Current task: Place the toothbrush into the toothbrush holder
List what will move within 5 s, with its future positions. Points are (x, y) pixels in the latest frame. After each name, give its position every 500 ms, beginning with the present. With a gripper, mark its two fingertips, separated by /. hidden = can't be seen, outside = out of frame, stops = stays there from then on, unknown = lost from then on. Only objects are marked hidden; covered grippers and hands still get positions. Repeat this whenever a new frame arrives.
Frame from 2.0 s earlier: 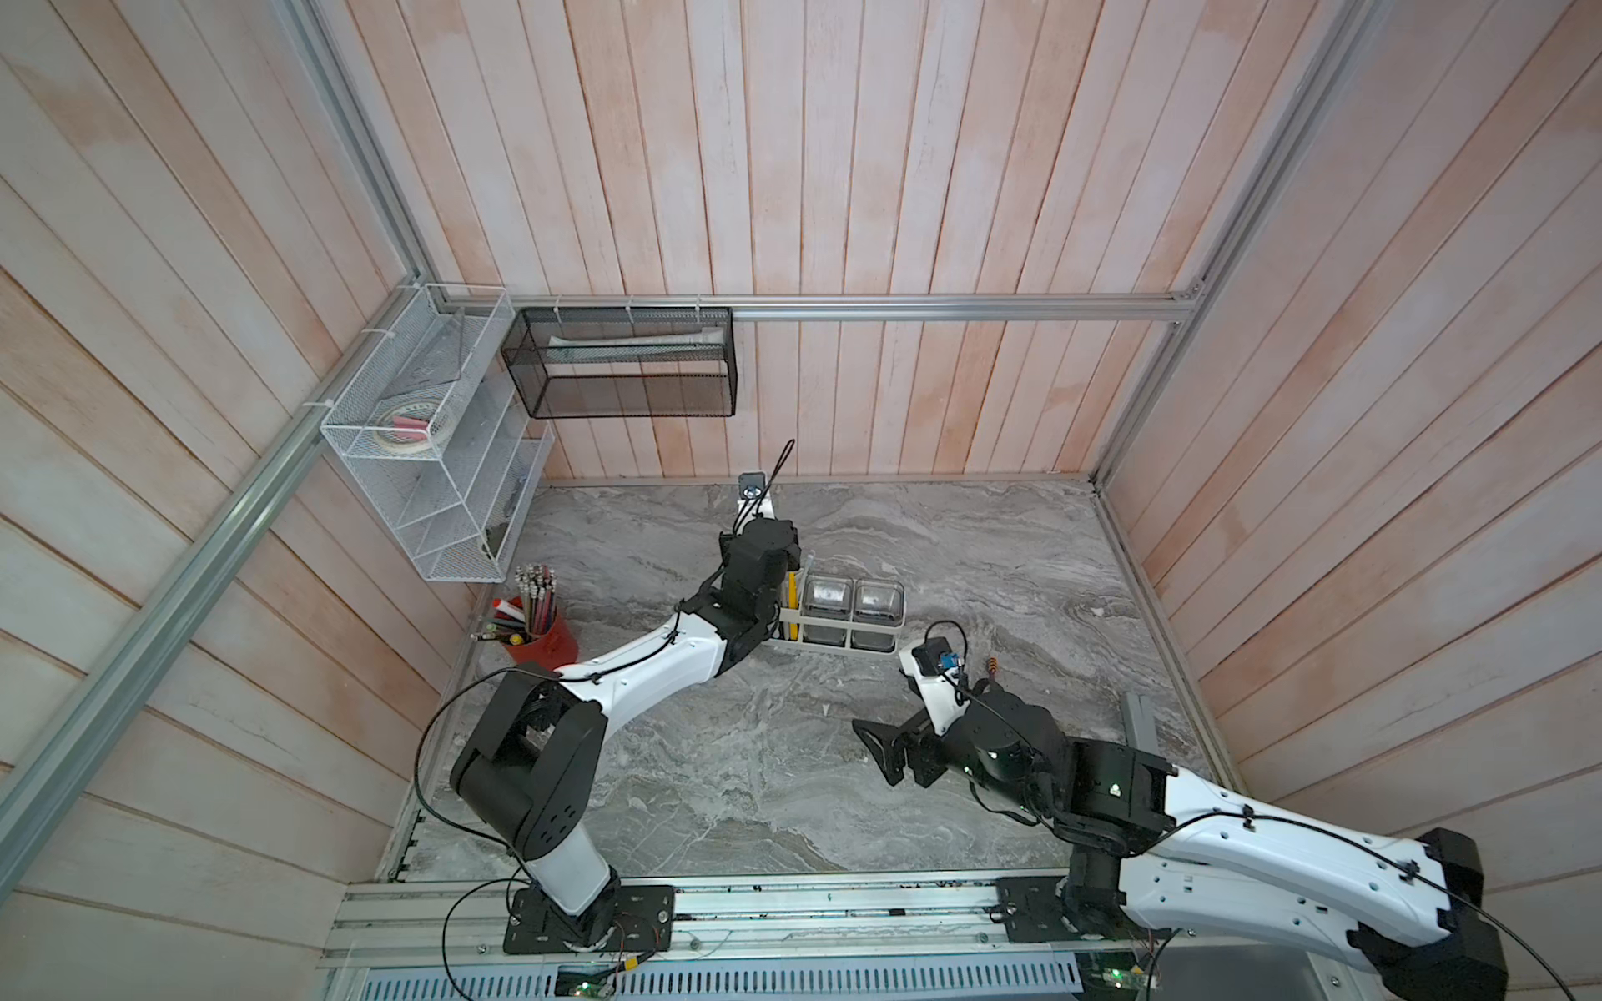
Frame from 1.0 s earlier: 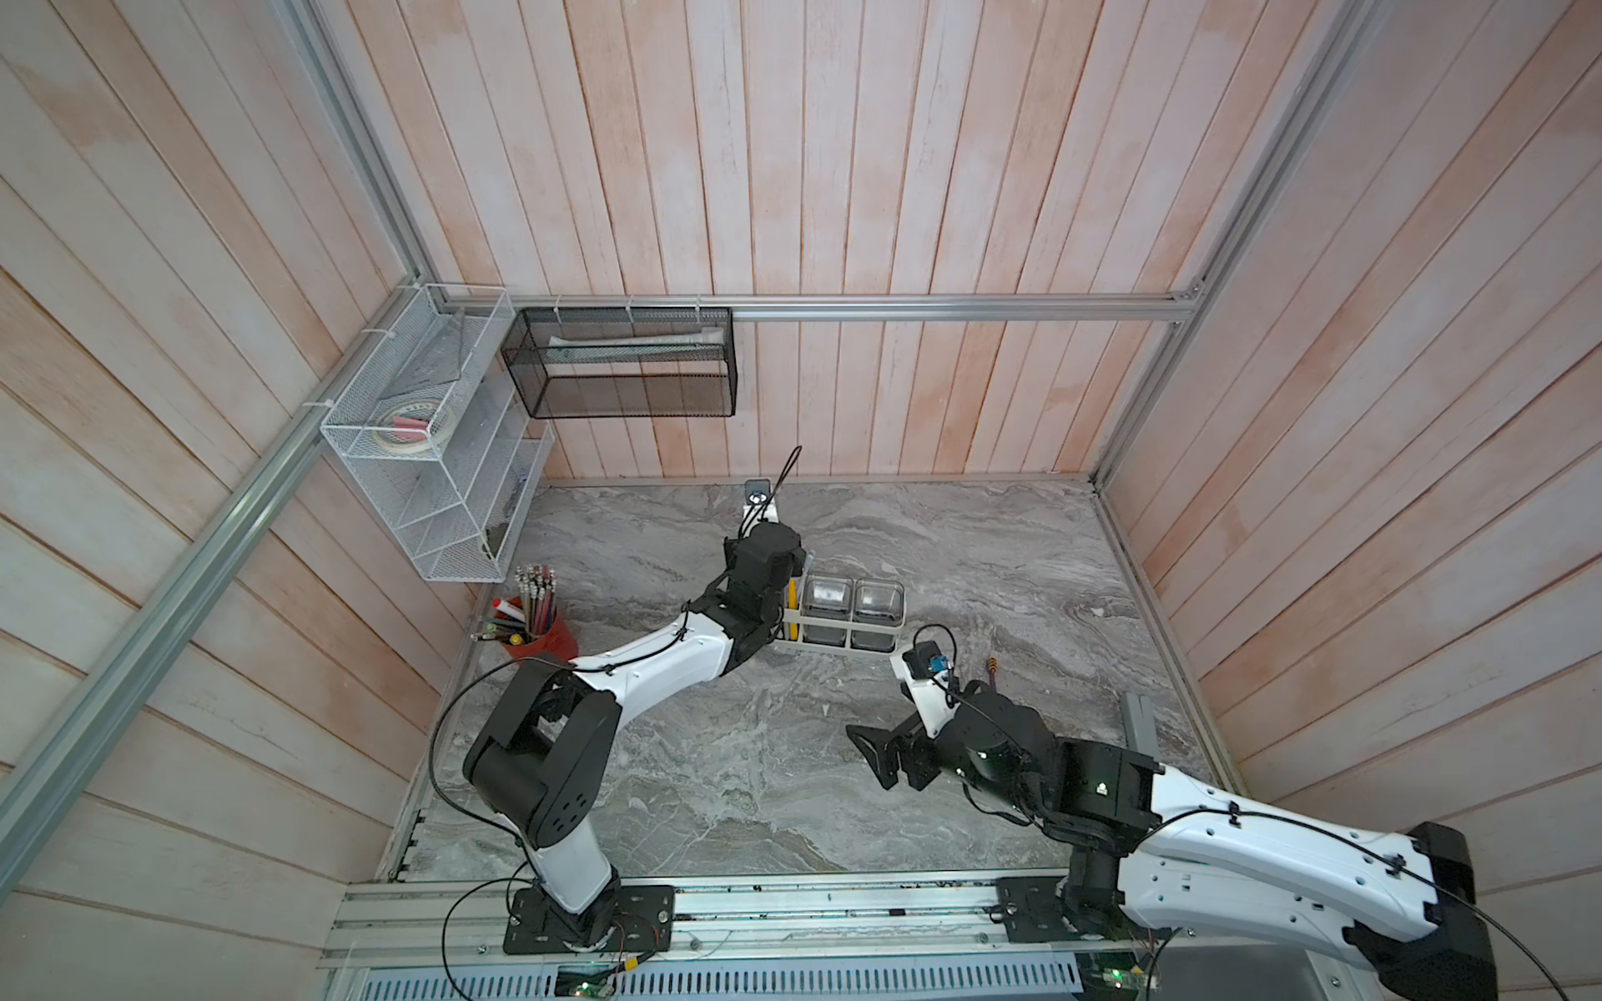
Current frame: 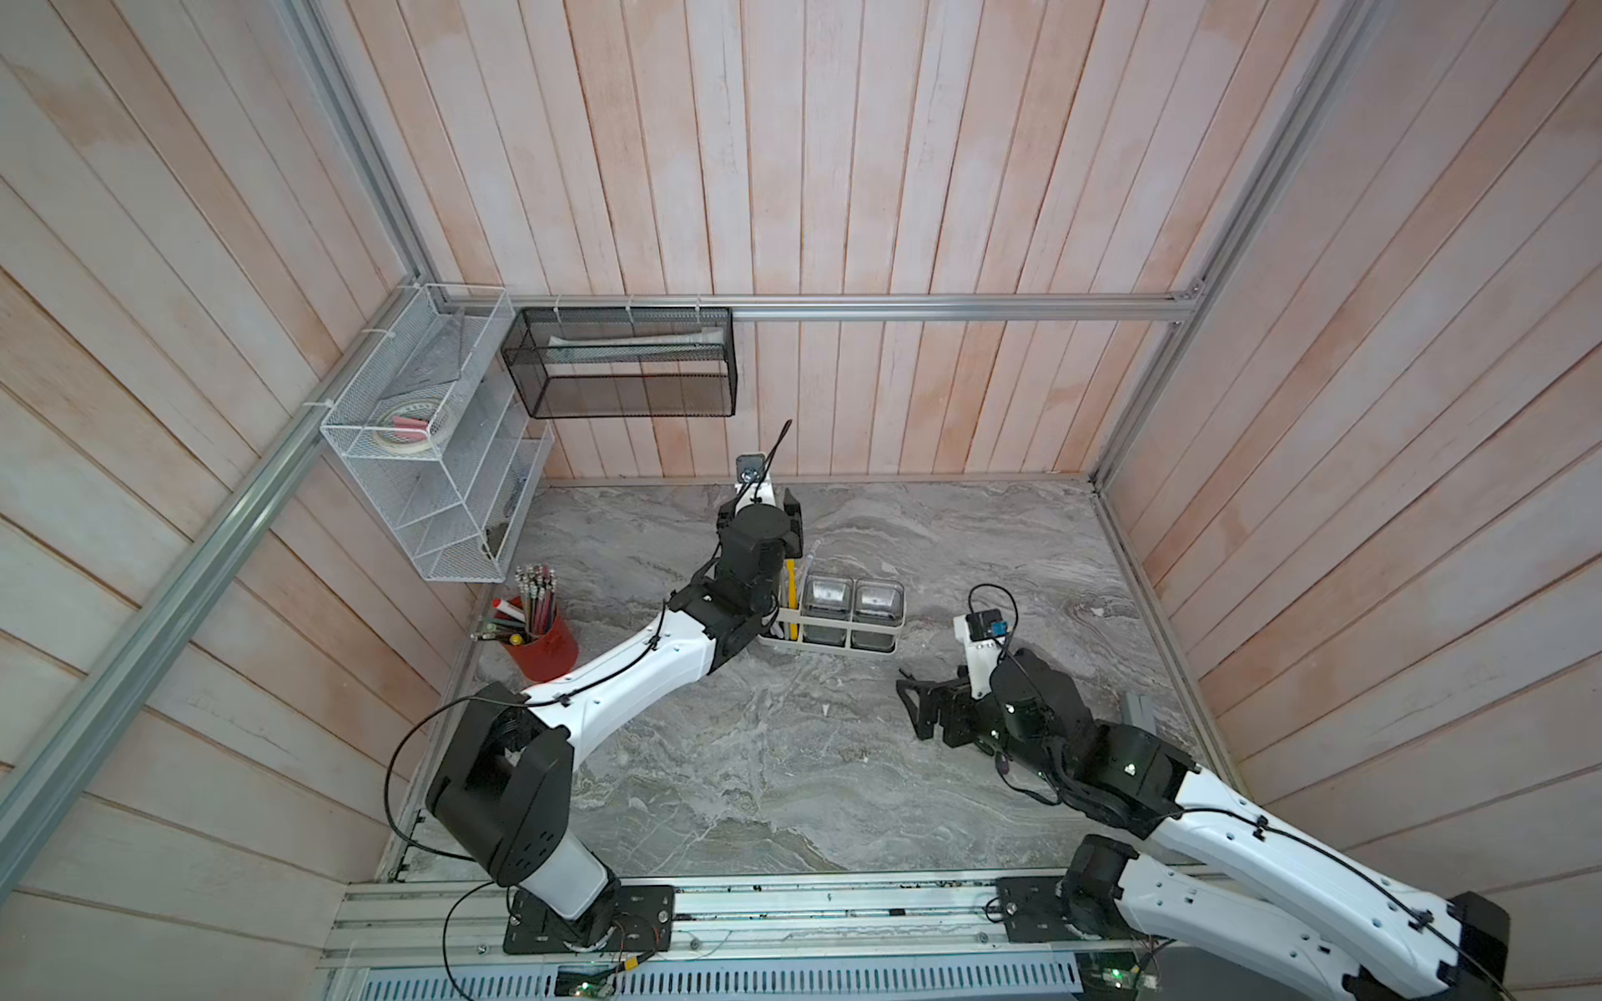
robot's left gripper: (748, 494)/(787, 492) (723, 524)/(791, 514) (699, 583)/(765, 566) (691, 597)/(757, 577) (690, 602)/(756, 583) (690, 603)/(756, 583) (692, 607)/(757, 587) (692, 608)/(757, 589) (693, 609)/(757, 590) (697, 613)/(761, 594) (711, 619)/(775, 601)
robot's right gripper: (900, 684)/(958, 671) (926, 697)/(987, 702) (900, 690)/(948, 685) (895, 682)/(933, 675) (896, 676)/(932, 669) (926, 656)/(963, 656) (975, 672)/(1010, 680) (976, 669)/(1000, 674) (982, 667)/(997, 671) (984, 664)/(992, 666) (981, 642)/(989, 644)

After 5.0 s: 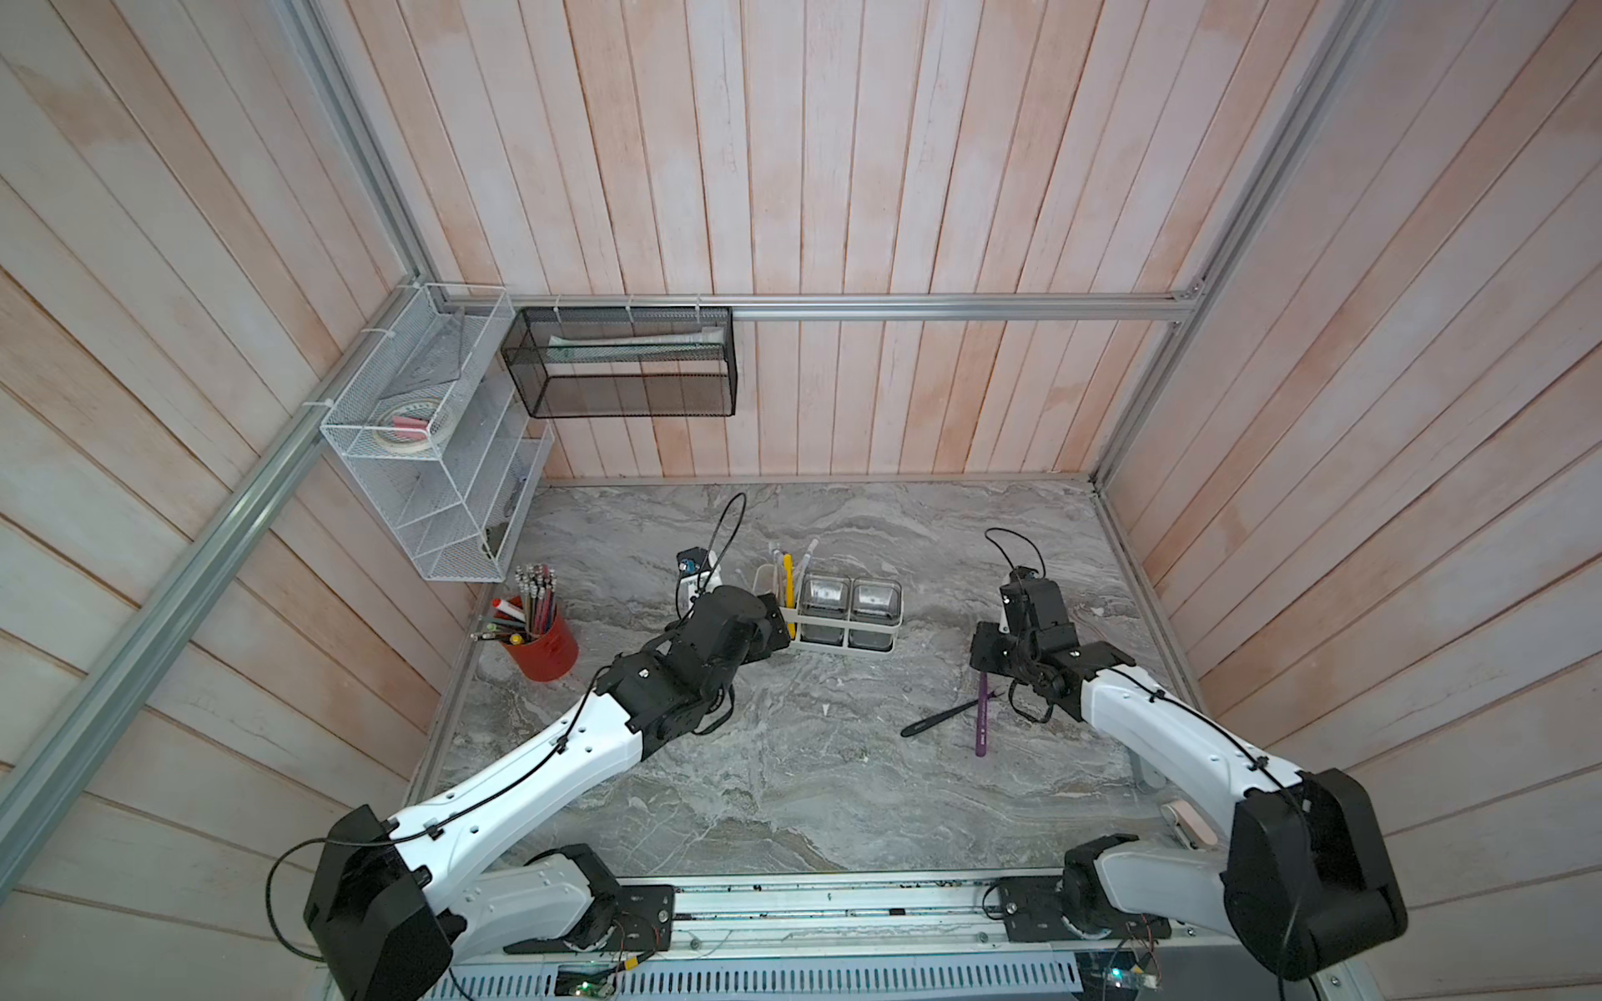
purple toothbrush: (984, 696) (944, 686) (936, 671) (916, 656) (910, 659) (906, 661) (908, 662) (911, 665) (899, 660) stops
robot's left gripper: (711, 619)/(775, 601) (745, 617)/(807, 600) (784, 629)/(840, 616) (870, 691)/(909, 700) (915, 702)/(930, 716) (923, 705)/(932, 715) (925, 707)/(931, 713) (927, 711)/(929, 712) (911, 704)/(914, 707) stops
robot's right gripper: (981, 642)/(989, 644) (926, 627)/(934, 626) (920, 612)/(927, 611) (903, 593)/(909, 590) (894, 601)/(898, 598) (898, 598)/(901, 595) (900, 598)/(904, 595) (900, 599)/(909, 592) (905, 606)/(918, 598) (889, 618)/(898, 610) (890, 617)/(892, 615)

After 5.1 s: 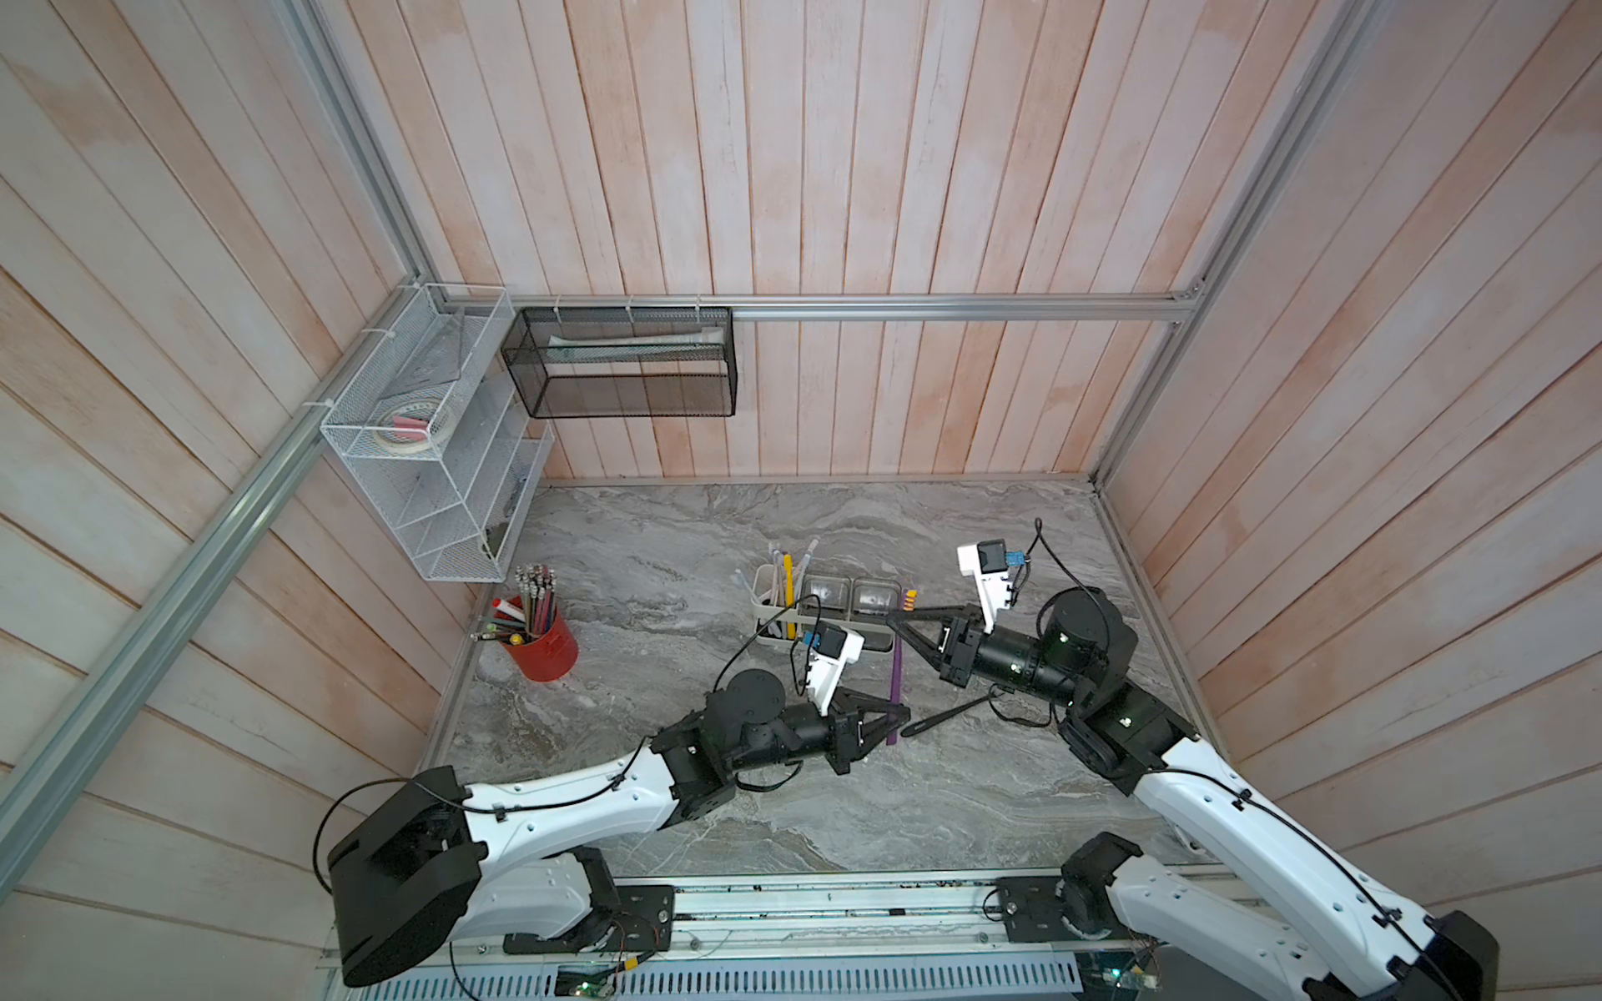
purple toothbrush: (896, 666) (886, 638) (837, 573) (795, 519) (772, 514) (769, 531) (770, 547) (771, 562) (775, 576) stops
robot's left gripper: (905, 711)/(909, 715) (841, 661)/(885, 699) (715, 652)/(774, 673) (659, 654)/(726, 661) (657, 655)/(725, 660) (658, 655)/(727, 660) (658, 654)/(727, 660) (658, 654)/(727, 660) (658, 654)/(727, 660) (670, 655)/(739, 662) (779, 658)/(841, 685)
robot's right gripper: (889, 617)/(891, 615) (883, 588)/(885, 587) (819, 534)/(823, 532) (788, 468)/(792, 466) (761, 471)/(765, 469) (754, 490)/(759, 488) (756, 509)/(761, 506) (754, 518)/(763, 513) (764, 514)/(779, 505) (843, 474)/(903, 461) (988, 567)/(1050, 586)

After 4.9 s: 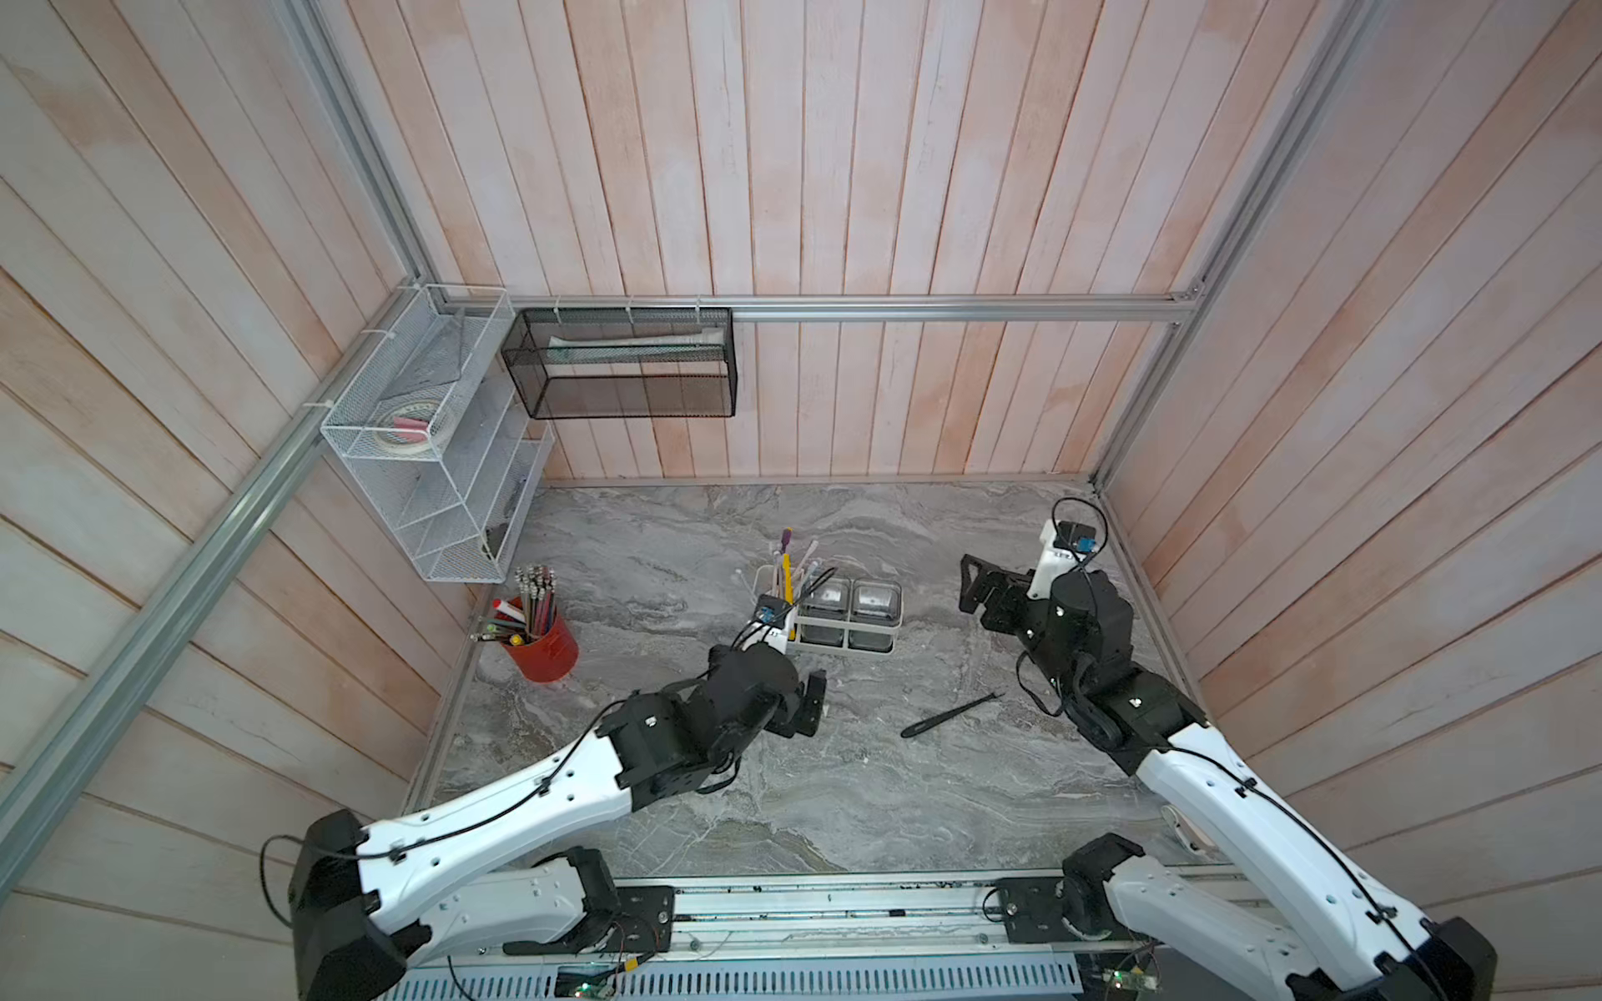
robot's left gripper: (756, 653)/(823, 676) (865, 682)/(909, 721) (903, 708)/(936, 745) (904, 713)/(928, 744) (914, 720)/(928, 738) (918, 725)/(924, 732) (932, 728)/(936, 735) (909, 687)/(912, 689) (899, 708)/(924, 744) (925, 712)/(943, 758) (940, 714)/(949, 740)
robot's right gripper: (966, 558)/(1027, 572) (1014, 588)/(1076, 609) (1030, 592)/(1090, 610) (1037, 596)/(1093, 613) (1039, 597)/(1095, 614) (1040, 596)/(1095, 613) (1040, 592)/(1099, 610) (1034, 596)/(1097, 615) (1076, 572)/(1145, 598) stops

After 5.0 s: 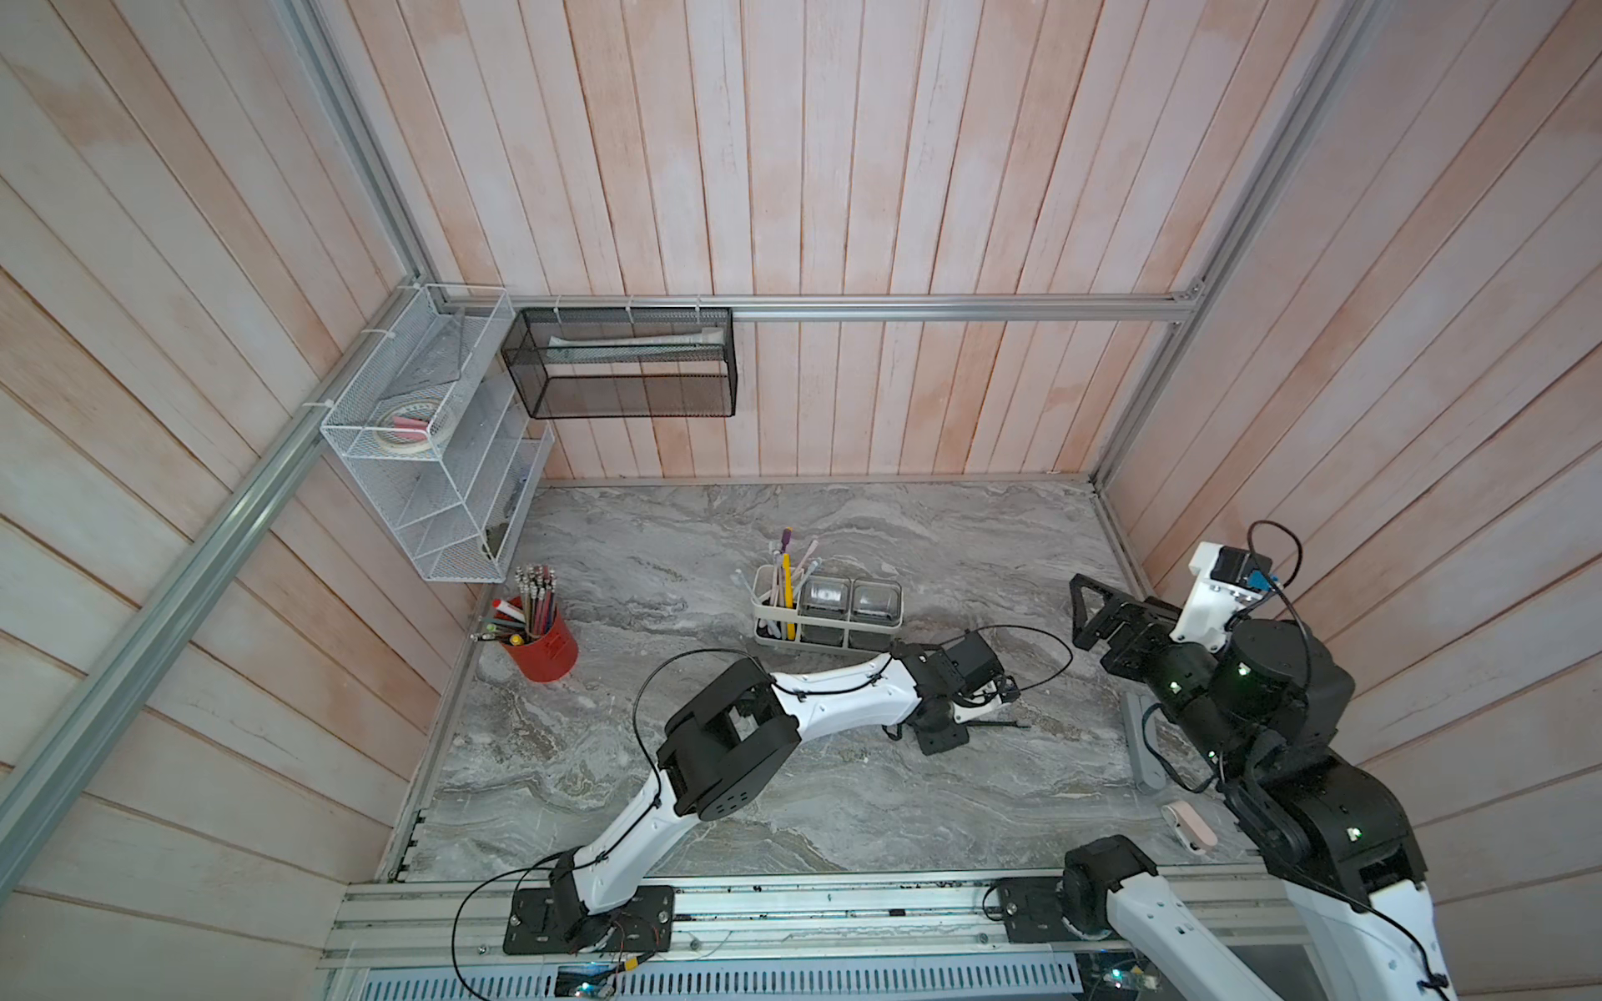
black toothbrush: (969, 723) (966, 721) (964, 718) (964, 718) (952, 715) hidden hidden hidden hidden (964, 646) (964, 646)
robot's left gripper: (940, 714)/(949, 740) (940, 721)/(947, 742) (940, 726)/(945, 741) (940, 730)/(943, 738) (925, 725)/(929, 732) (897, 725)/(900, 732) (891, 710)/(895, 717) (885, 676)/(891, 682) (912, 682)/(919, 688) (928, 679)/(934, 686) (938, 678)/(945, 684)
robot's right gripper: (1075, 578)/(1143, 599) (1078, 576)/(1147, 596) (1079, 574)/(1148, 594) (1076, 575)/(1144, 594) (1070, 580)/(1137, 598) (1046, 599)/(1110, 620) (1022, 625)/(1077, 650) (1003, 634)/(1045, 661) (978, 621)/(1010, 645) (968, 622)/(993, 642) (968, 618)/(986, 631)

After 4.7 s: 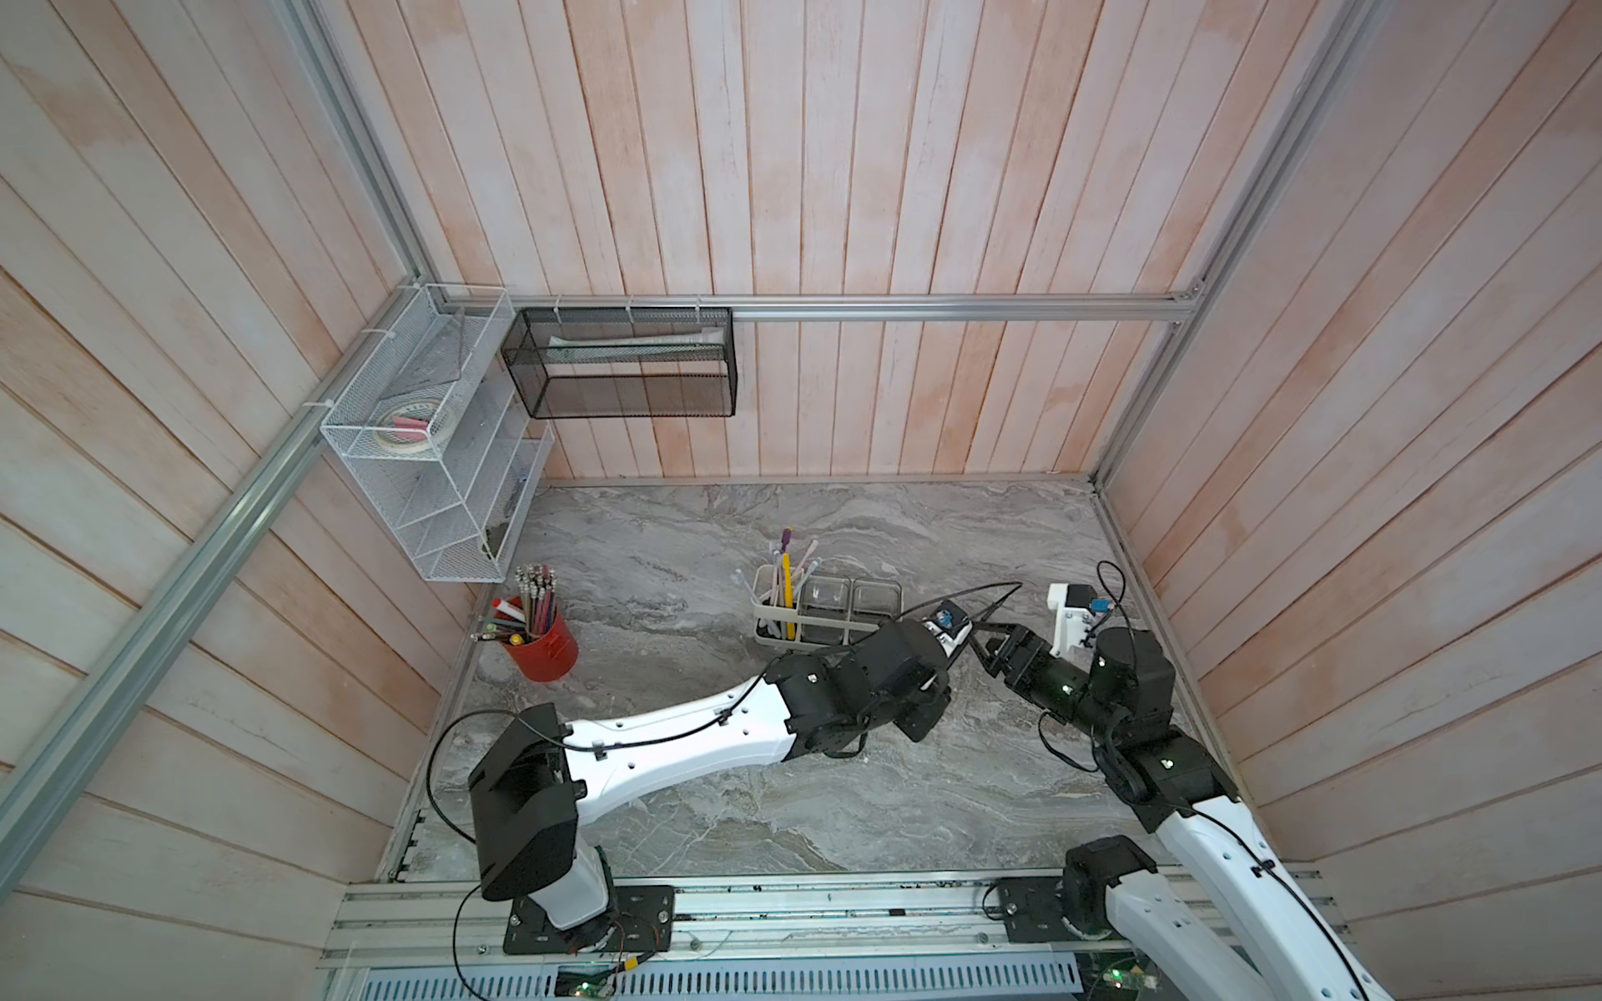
black toothbrush: (964, 646) (965, 646) (966, 646) (953, 635) (905, 596) (796, 519) (771, 529) (761, 553) (764, 572) stops
robot's left gripper: (934, 675)/(941, 682) (943, 678)/(950, 684) (944, 678)/(952, 684) (932, 663)/(960, 688) (807, 589)/(880, 625) (674, 608)/(748, 613) (649, 632)/(719, 628) stops
robot's right gripper: (966, 625)/(988, 642) (967, 618)/(980, 628) (971, 620)/(976, 624) (974, 620)/(976, 622) (920, 572)/(923, 572) (789, 486)/(793, 485) (748, 491)/(752, 489) (740, 519)/(744, 516) (746, 525)/(750, 523) (747, 530)/(758, 525) (744, 515)/(765, 507)

